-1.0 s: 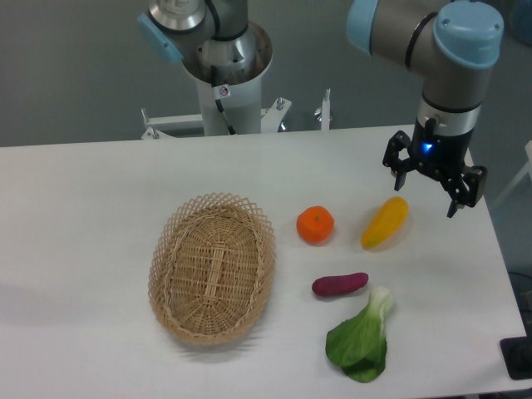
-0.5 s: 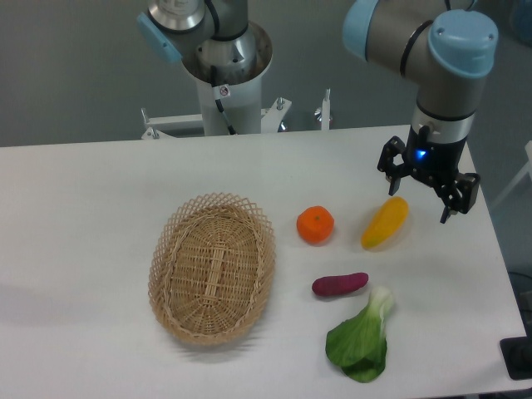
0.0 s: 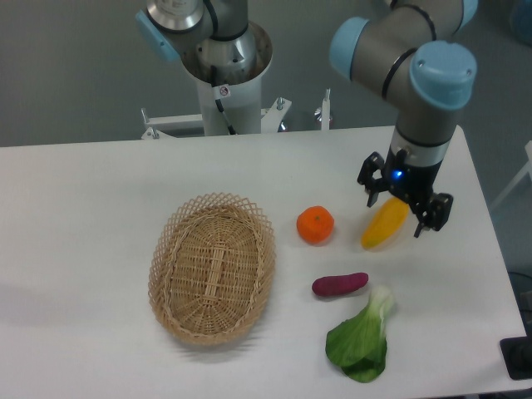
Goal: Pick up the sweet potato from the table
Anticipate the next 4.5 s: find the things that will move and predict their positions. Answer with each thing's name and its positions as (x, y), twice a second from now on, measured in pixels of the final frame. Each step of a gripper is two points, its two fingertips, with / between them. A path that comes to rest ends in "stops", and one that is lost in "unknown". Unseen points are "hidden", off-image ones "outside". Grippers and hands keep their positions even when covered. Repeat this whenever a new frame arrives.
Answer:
purple sweet potato: (340, 284) (340, 284) (340, 284) (340, 284) (340, 284) (340, 284) (339, 281) (336, 272) (332, 260) (330, 252)
gripper: (418, 230)/(374, 203) (398, 259)/(355, 233) (365, 283)/(329, 255) (350, 290)/(317, 262) (341, 298)/(312, 270) (341, 300)/(316, 275) (341, 294)/(326, 279) (346, 292)/(332, 280) (361, 274)/(344, 262) (336, 256)/(317, 245)

